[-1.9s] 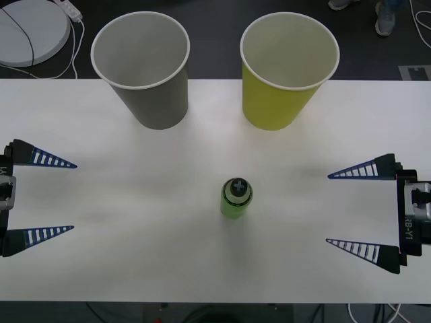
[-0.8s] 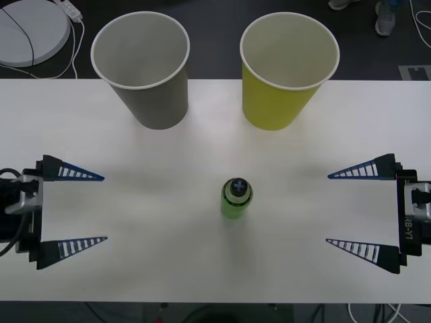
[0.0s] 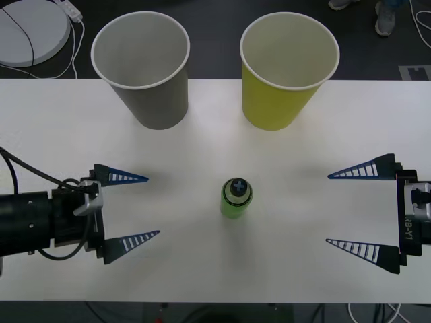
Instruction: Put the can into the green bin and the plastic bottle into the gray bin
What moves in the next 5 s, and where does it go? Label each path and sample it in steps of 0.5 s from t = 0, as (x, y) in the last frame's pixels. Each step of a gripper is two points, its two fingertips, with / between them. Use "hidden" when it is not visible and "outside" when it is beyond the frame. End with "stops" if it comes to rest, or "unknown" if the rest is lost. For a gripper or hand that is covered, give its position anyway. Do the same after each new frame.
robot's left gripper: (157, 231)/(147, 182) (181, 237)/(170, 189) (198, 237)/(185, 190) (212, 226)/(197, 182) (229, 221)/(212, 177) (240, 217)/(222, 174) (251, 215)/(233, 172) (257, 215)/(238, 173) (252, 201)/(246, 188) (252, 199)/(247, 188) (245, 195)/(241, 184)

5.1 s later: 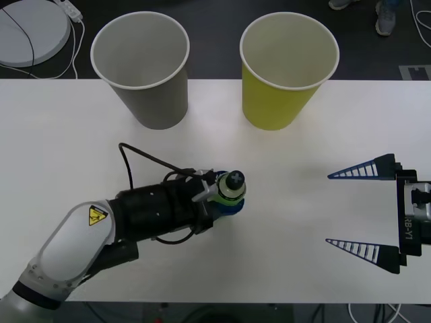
green plastic bottle: (228, 193) (208, 189) (187, 180) (160, 171) (128, 165) (94, 155) (54, 137) (16, 110) (1, 74) (7, 44) (21, 17)
robot's left gripper: (242, 195)/(238, 184) (222, 194)/(218, 184) (203, 180)/(198, 170) (178, 171)/(173, 160) (149, 165)/(144, 155) (117, 153)/(111, 143) (81, 139)/(74, 130) (37, 109)/(30, 99) (16, 72)/(7, 61) (29, 40)/(20, 31) (47, 9)/outside

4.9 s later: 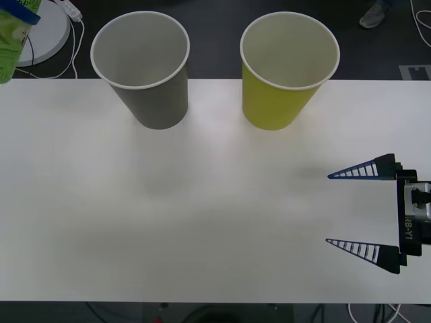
green plastic bottle: (13, 19) (42, 11) (71, 3) (93, 0) (110, 0) (128, 0) (150, 38) (159, 71) (150, 77) stops
robot's left gripper: (38, 17)/(30, 7) outside outside outside outside outside outside outside outside (135, 8)/outside (109, 28)/outside

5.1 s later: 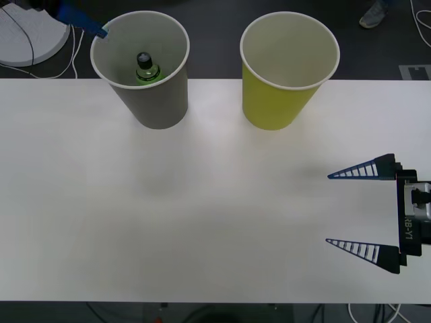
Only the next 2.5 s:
robot's left gripper: (102, 36)/(74, 3) (86, 64)/(62, 34) (83, 112)/(59, 77) (95, 159)/(78, 112) (119, 192)/(108, 140) (129, 211)/(125, 159)

